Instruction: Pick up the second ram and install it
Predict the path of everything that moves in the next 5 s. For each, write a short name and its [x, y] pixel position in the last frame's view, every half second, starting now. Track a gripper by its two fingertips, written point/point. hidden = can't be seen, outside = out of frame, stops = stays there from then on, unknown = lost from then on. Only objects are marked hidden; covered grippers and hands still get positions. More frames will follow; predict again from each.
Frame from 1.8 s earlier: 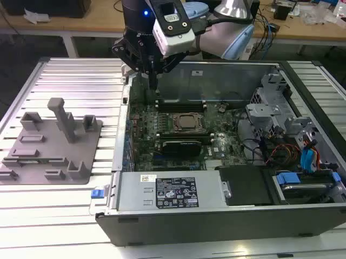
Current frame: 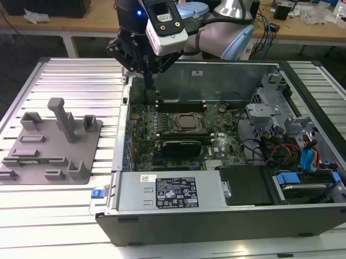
gripper: [149, 96]/[149, 96] [144, 96]/[144, 96] [137, 97]/[137, 97] [132, 97]/[132, 97] [129, 97]/[129, 97] [125, 97]/[125, 97] [121, 97]/[121, 97] [117, 97]/[117, 97] [114, 97]/[114, 97] [108, 97]/[108, 97] [103, 97]/[103, 97]

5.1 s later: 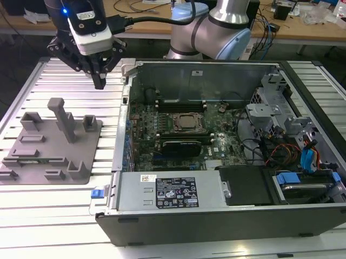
gripper: [102, 97]/[102, 97] [96, 97]/[96, 97] [90, 97]/[90, 97] [83, 97]/[83, 97] [76, 97]/[76, 97] [69, 97]/[69, 97] [58, 97]/[58, 97] [47, 98]/[47, 98] [41, 98]/[41, 98] [35, 99]/[35, 99] [30, 102]/[30, 102]

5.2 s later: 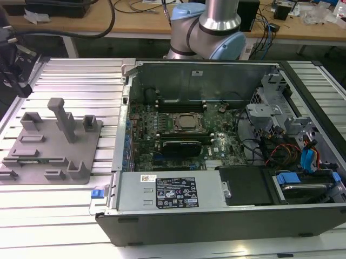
gripper: [30, 106]/[30, 106] [28, 111]/[28, 111] [26, 117]/[26, 117] [24, 122]/[24, 122] [23, 125]/[23, 125] [22, 126]/[22, 126] stops

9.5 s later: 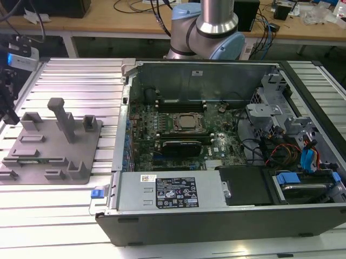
gripper: [17, 131]/[17, 131] [17, 132]/[17, 132] [19, 134]/[19, 134] [20, 138]/[20, 138] [21, 145]/[21, 145] [22, 149]/[22, 149] [23, 150]/[23, 150] [23, 150]/[23, 150] [24, 152]/[24, 152] [25, 154]/[25, 154] [26, 155]/[26, 155]

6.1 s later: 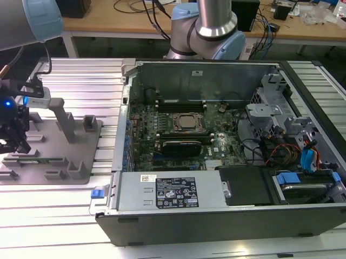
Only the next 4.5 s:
gripper: [27, 159]/[27, 159] [27, 158]/[27, 159] [29, 155]/[25, 163] [29, 155]/[25, 164] [30, 156]/[26, 165] [31, 156]/[26, 165] [31, 157]/[27, 166] [32, 159]/[28, 168] [32, 160]/[29, 169] [32, 162]/[29, 171]

